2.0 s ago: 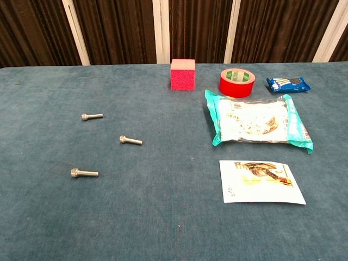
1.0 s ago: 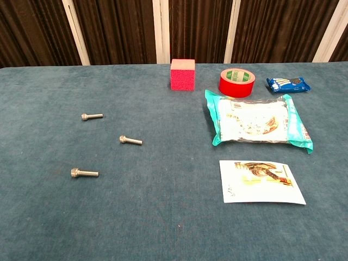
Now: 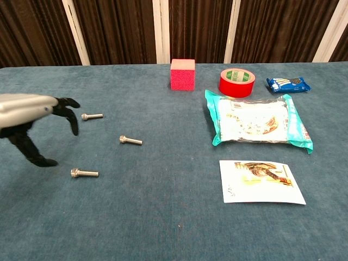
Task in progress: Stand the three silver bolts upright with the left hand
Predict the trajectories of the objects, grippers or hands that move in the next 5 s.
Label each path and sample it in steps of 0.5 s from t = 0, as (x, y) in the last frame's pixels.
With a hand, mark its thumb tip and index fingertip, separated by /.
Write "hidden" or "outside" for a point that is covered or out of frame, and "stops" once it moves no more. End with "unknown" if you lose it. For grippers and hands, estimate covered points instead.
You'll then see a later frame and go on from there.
silver bolt: (84, 173) (84, 173) (84, 173) (84, 173) (84, 173) (85, 173) (86, 171) (87, 167) (82, 167) stops
left robot hand: (56, 163)/(76, 134) (79, 176)/(94, 151) (88, 181)/(98, 163) (92, 180)/(98, 167) (94, 180)/(98, 170) (95, 180)/(98, 171) (95, 179)/(99, 171) (94, 172)/(97, 165) (88, 169)/(91, 162) (84, 168)/(87, 160) (84, 164)/(86, 156)

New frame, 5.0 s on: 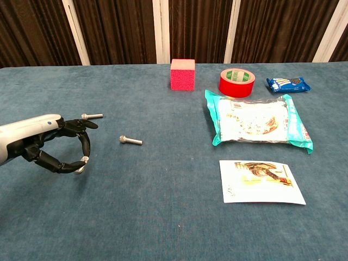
silver bolt: (82, 165) (78, 163) (73, 165) (72, 171) (72, 174) (71, 178) (72, 184) stops
left robot hand: (84, 164)/(86, 156) (77, 160)/(80, 153) (71, 163)/(74, 155) (70, 167)/(73, 159) (69, 170)/(72, 162) (67, 174)/(70, 166) (62, 180)/(67, 169) (54, 175)/(66, 162) (48, 133)/(60, 117) (91, 110)/(101, 98) (126, 118)/(134, 108)

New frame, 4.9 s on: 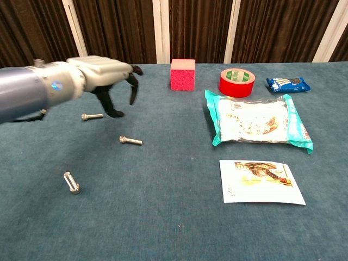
silver bolt: (130, 140) (130, 140) (130, 140) (130, 140) (130, 140) (131, 141) (133, 140) (136, 139) (140, 137) (145, 138) (147, 139)
left robot hand: (123, 114)/(131, 104) (140, 135)/(147, 122) (137, 142)/(144, 131) (136, 146)/(142, 137) (138, 146)/(141, 139) (138, 148)/(142, 141) (140, 148)/(144, 142) (143, 143)/(146, 138) (145, 137)/(147, 131) (143, 134)/(146, 128) (145, 131)/(152, 122)

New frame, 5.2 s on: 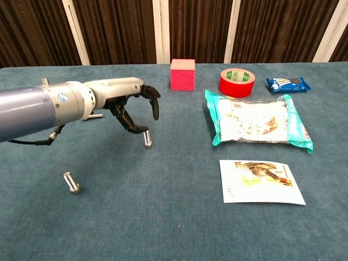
left robot hand: (147, 129)/(157, 119) (97, 76)/(104, 65) (68, 76)/(71, 62) (82, 97)/(85, 85) (92, 111)/(93, 101) (92, 113)/(93, 103) (94, 117)/(96, 107) (97, 121)/(99, 112) (101, 123)/(103, 115) stops

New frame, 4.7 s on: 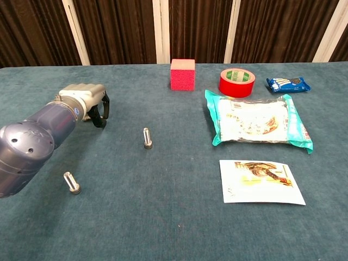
silver bolt: (92, 117) (91, 117) (91, 118) (91, 118) (89, 119) (94, 117) (100, 116) (104, 114) (113, 114) (117, 113) (111, 116)
left robot hand: (104, 124)/(105, 117) (102, 123)/(104, 114) (100, 123)/(101, 115) (99, 123)/(100, 116) (98, 123)/(99, 116) (103, 119)/(104, 114) (108, 116)/(109, 111) (111, 111)/(113, 107) (118, 110)/(120, 106) (121, 109)/(122, 104) (113, 111)/(115, 106)

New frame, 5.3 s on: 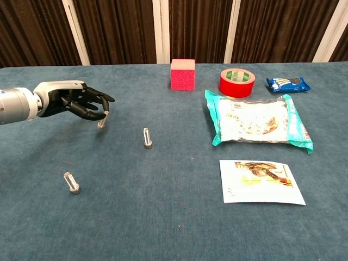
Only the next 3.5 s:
silver bolt: (103, 121) (97, 125) (94, 128) (90, 127) (92, 129) (98, 135) stops
left robot hand: (104, 116)/(107, 111) (99, 120)/(102, 115) (96, 123)/(98, 118) (91, 122)/(95, 116) (91, 123)/(94, 118) (91, 125)/(90, 119) (89, 106)/(89, 98) (85, 80)/(95, 70)

